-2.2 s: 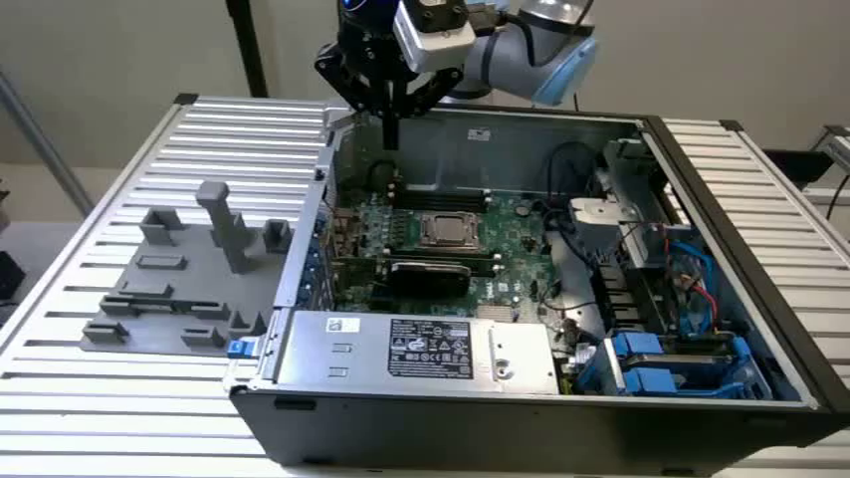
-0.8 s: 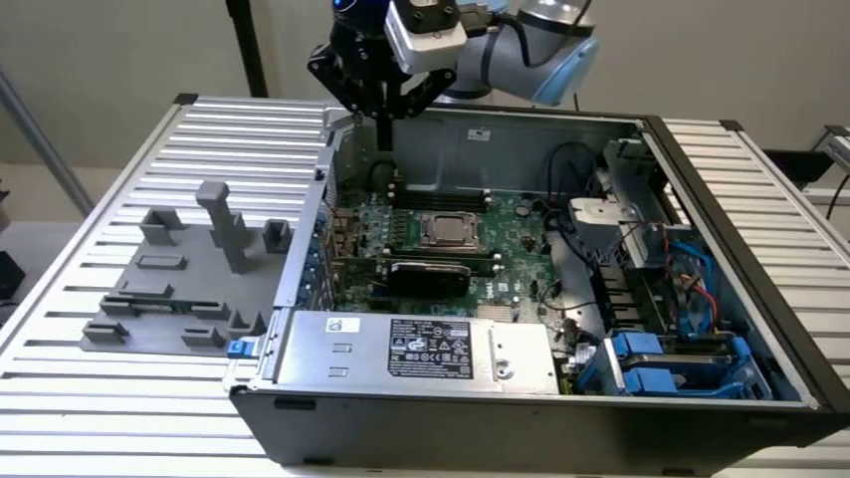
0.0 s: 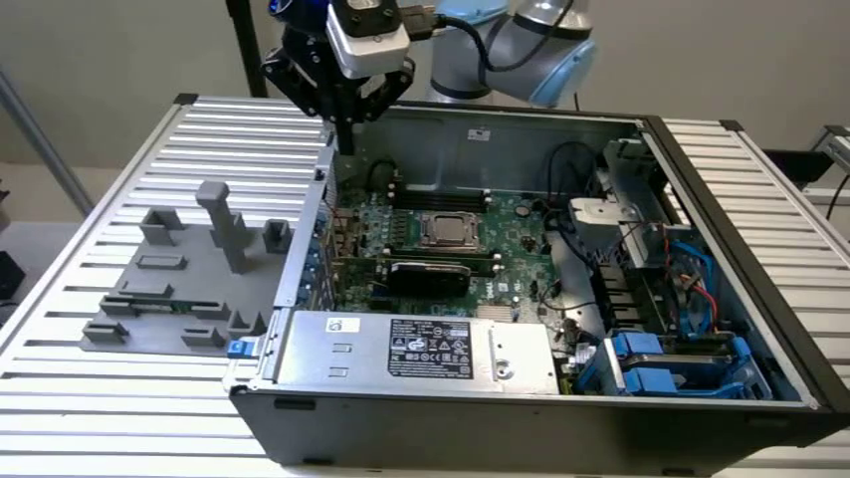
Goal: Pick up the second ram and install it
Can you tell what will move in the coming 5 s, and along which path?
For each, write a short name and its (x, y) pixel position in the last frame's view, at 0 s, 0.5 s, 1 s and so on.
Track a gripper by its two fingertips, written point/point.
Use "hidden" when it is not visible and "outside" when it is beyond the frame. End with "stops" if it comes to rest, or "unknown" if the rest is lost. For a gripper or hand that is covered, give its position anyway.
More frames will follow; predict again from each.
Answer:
gripper: (352, 150)/(351, 150) (328, 152)/(328, 152) (304, 155)/(303, 155) (279, 157)/(279, 157) (255, 160)/(255, 160) (232, 165)/(231, 164) (210, 170)/(209, 170) (188, 176)/(187, 176) (167, 181)/(166, 181) (145, 186)/(145, 186) (125, 191)/(124, 191)

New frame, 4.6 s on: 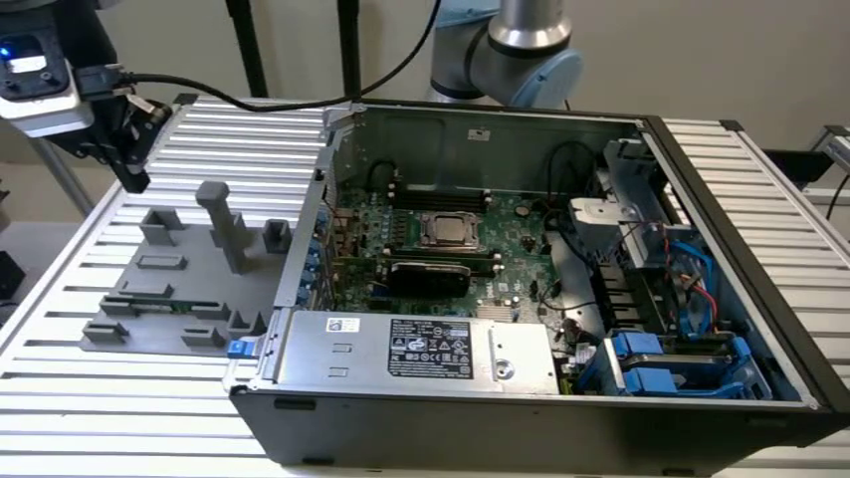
gripper: (141, 187)/(141, 187) (121, 191)/(120, 191) (119, 191)/(119, 191) (119, 191)/(119, 191) (119, 191)/(119, 191) (120, 193)/(120, 193) (121, 195)/(121, 195) (122, 197)/(121, 197) stops

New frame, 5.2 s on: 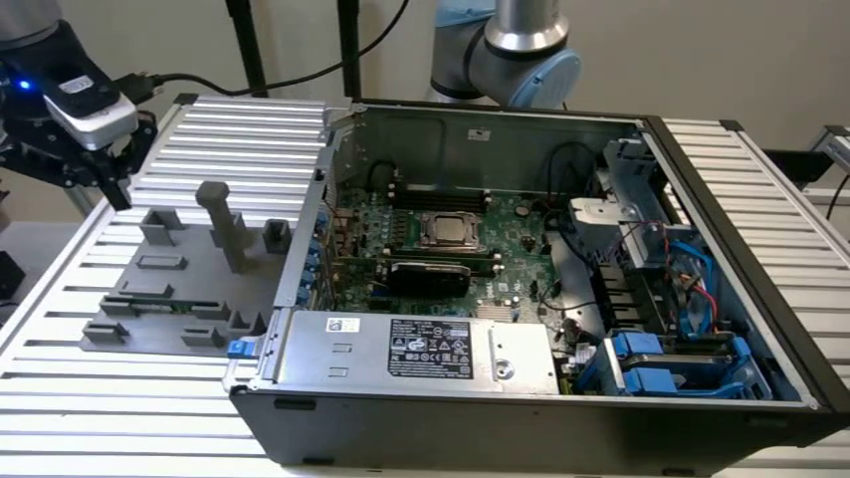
gripper: (124, 204)/(123, 205) (125, 207)/(124, 207) (125, 210)/(125, 210) (126, 213)/(126, 213) (127, 216)/(126, 216) (128, 219)/(127, 219) (129, 222)/(128, 222) (129, 225)/(129, 225) (130, 228)/(130, 228) (131, 231)/(131, 231) (132, 234)/(132, 235)

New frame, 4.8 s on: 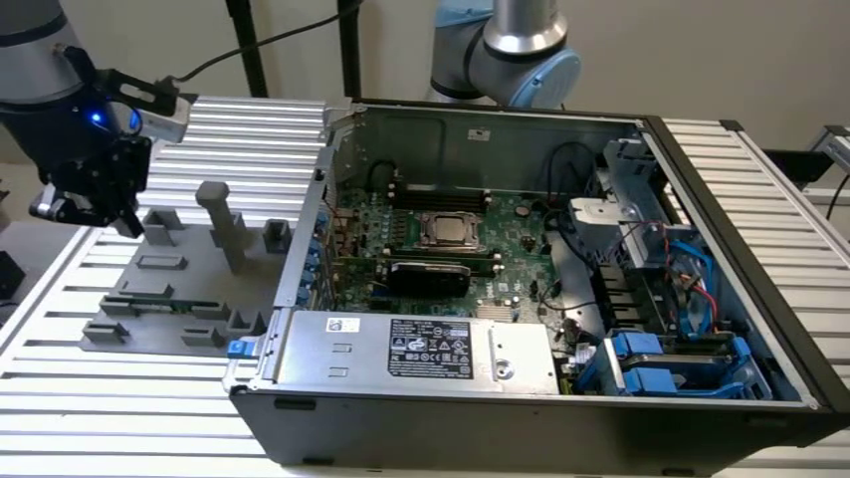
gripper: (132, 233)/(131, 233) (134, 237)/(133, 238) (138, 243)/(137, 244) (143, 249)/(143, 249) (148, 254)/(148, 254) (151, 258)/(151, 258) (151, 263)/(151, 263) (151, 268)/(151, 268) (153, 271)/(153, 271) (155, 275)/(152, 280) (162, 275)/(151, 293)

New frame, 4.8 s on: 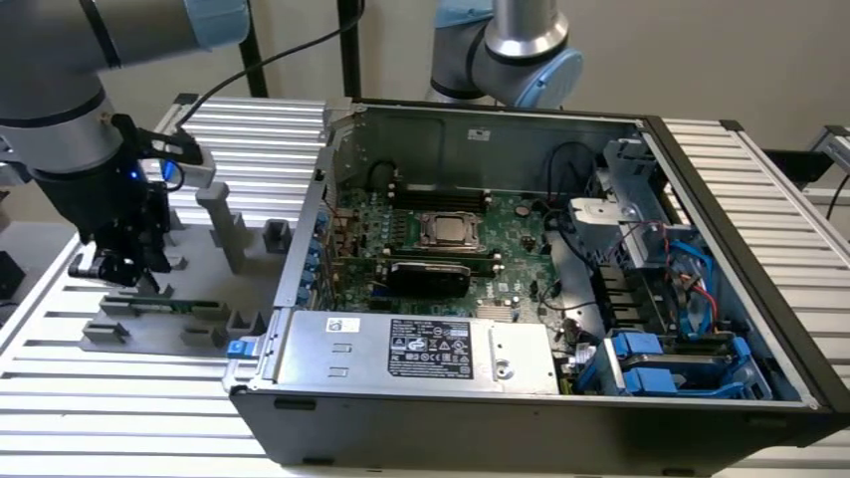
gripper: (160, 274)/(151, 290) (165, 275)/(152, 299) (167, 280)/(155, 303) (170, 285)/(158, 308) (173, 290)/(161, 312) (174, 292)/(163, 315) (174, 293)/(164, 315) (173, 298)/(166, 312) (173, 300)/(168, 312) (171, 305)/(170, 307) (170, 306)/(169, 309)

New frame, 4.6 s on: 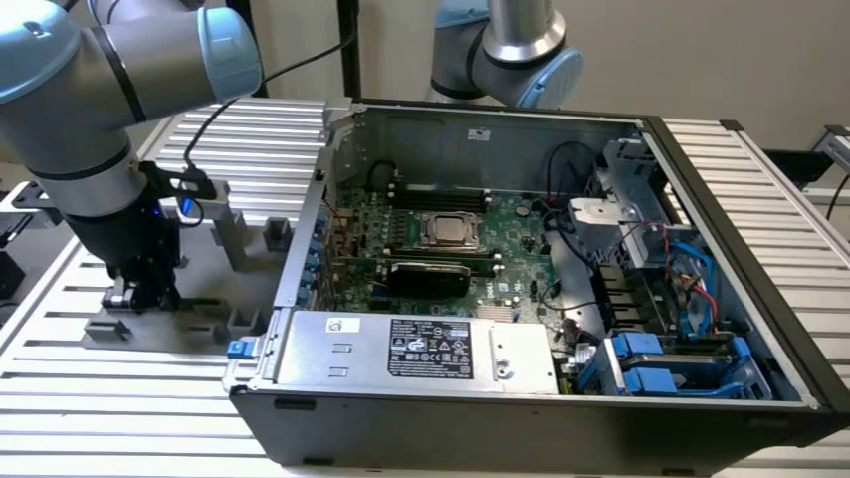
green RAM stick: (163, 303) (163, 303) (163, 303) (162, 304) (162, 304) (159, 299) (157, 294) (154, 289) (149, 280) (144, 269) (141, 258)
gripper: (171, 305)/(170, 308) (170, 307)/(169, 309) (170, 308)/(168, 310) (170, 308)/(169, 310) (169, 307)/(168, 310) (168, 305)/(167, 307) (166, 300)/(165, 302) (162, 292)/(160, 295) (156, 282)/(155, 285) (150, 270)/(148, 273) (145, 259)/(144, 261)

